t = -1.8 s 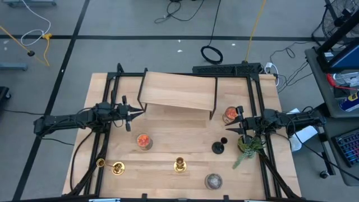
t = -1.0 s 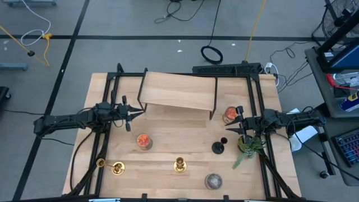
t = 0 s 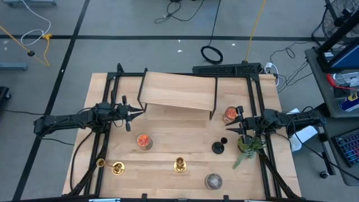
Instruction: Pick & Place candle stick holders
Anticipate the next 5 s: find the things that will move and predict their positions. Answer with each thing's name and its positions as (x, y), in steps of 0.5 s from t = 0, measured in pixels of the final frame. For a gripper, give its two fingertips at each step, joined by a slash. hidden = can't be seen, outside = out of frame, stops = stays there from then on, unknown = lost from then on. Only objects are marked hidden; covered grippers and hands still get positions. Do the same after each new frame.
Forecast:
robot's left gripper: (143, 111)/(144, 113) (143, 111)/(144, 113) (143, 111)/(144, 113) (143, 111)/(144, 113) (143, 111)/(144, 113) (143, 111)/(144, 113) (143, 111)/(144, 113) (143, 110)/(144, 112) (143, 109)/(143, 111) (143, 113)/(142, 115) (144, 129)/(143, 131)
robot's right gripper: (226, 129)/(225, 126) (226, 129)/(225, 126) (226, 129)/(225, 126) (226, 129)/(225, 126) (226, 129)/(225, 126) (226, 129)/(225, 126) (226, 129)/(226, 126) (229, 126)/(229, 122) (227, 112)/(227, 109) stops

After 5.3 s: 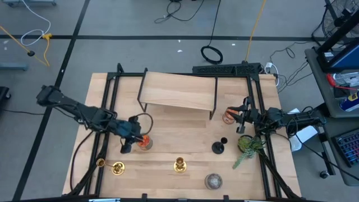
orange candle in glass jar: (144, 141) (144, 141) (144, 141) (153, 141) (159, 120) (155, 88) (154, 76) stops
robot's left gripper: (143, 139)/(142, 142) (142, 144)/(140, 149) (143, 143)/(142, 148) (149, 145)/(149, 146) (159, 131)/(159, 131) (156, 88)/(156, 89) (155, 78)/(155, 79) (156, 75)/(157, 78) (160, 70)/(161, 72) (154, 73)/(154, 76) (155, 97)/(155, 100)
robot's right gripper: (227, 112)/(227, 109) (226, 112)/(227, 110) (226, 113)/(227, 110) (226, 113)/(227, 110) (226, 112)/(227, 109) (226, 112)/(227, 109) (226, 112)/(227, 109) (226, 112)/(227, 109) (227, 112)/(228, 109) (223, 112)/(223, 109) (216, 110)/(217, 104)

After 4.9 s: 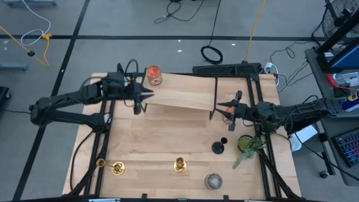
orange candle in glass jar: (231, 115) (231, 115) (231, 115) (231, 115) (231, 117) (229, 120) (227, 124) (220, 124) (205, 126) (191, 115) (179, 93)
robot's left gripper: (154, 92)/(154, 95) (154, 105)/(154, 107) stops
robot's right gripper: (216, 108)/(217, 104) (220, 116)/(221, 109) (226, 124)/(227, 119) (230, 121)/(233, 116) (230, 121)/(231, 118) (228, 122)/(228, 122) (227, 127)/(227, 127) (221, 125)/(221, 125) (208, 132)/(208, 131) (194, 119)/(194, 119) (179, 93)/(179, 93)

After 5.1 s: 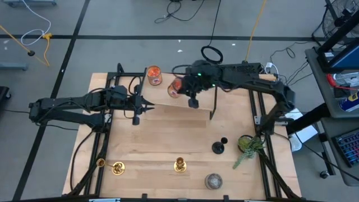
orange candle in glass jar: (177, 88) (181, 78) stops
robot's right gripper: (178, 91)/(178, 91) (180, 83)/(180, 83) (180, 83)/(180, 82) (175, 80)/(175, 76) (182, 107)/(182, 103) (197, 147)/(196, 142) (212, 167)/(213, 163) (214, 173)/(214, 168) (213, 166)/(213, 161) (212, 169)/(212, 164) (215, 177)/(213, 172)

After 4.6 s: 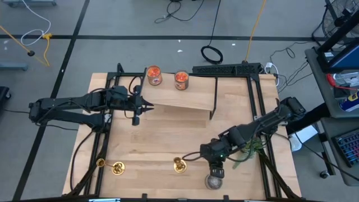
gray candle in glass jar: (213, 181) (213, 181) (213, 180) (216, 179) (209, 178) (200, 168) (201, 138) (197, 115) (203, 99) (209, 84) (208, 84)
robot's right gripper: (211, 169)/(211, 164) (215, 177)/(213, 172) (212, 177)/(211, 172) (211, 173)/(211, 172) (204, 169)/(204, 169) (197, 157)/(197, 157) (200, 128)/(200, 128) (196, 102)/(196, 102) (205, 79)/(205, 79) (211, 75)/(211, 75) (210, 75)/(210, 74)

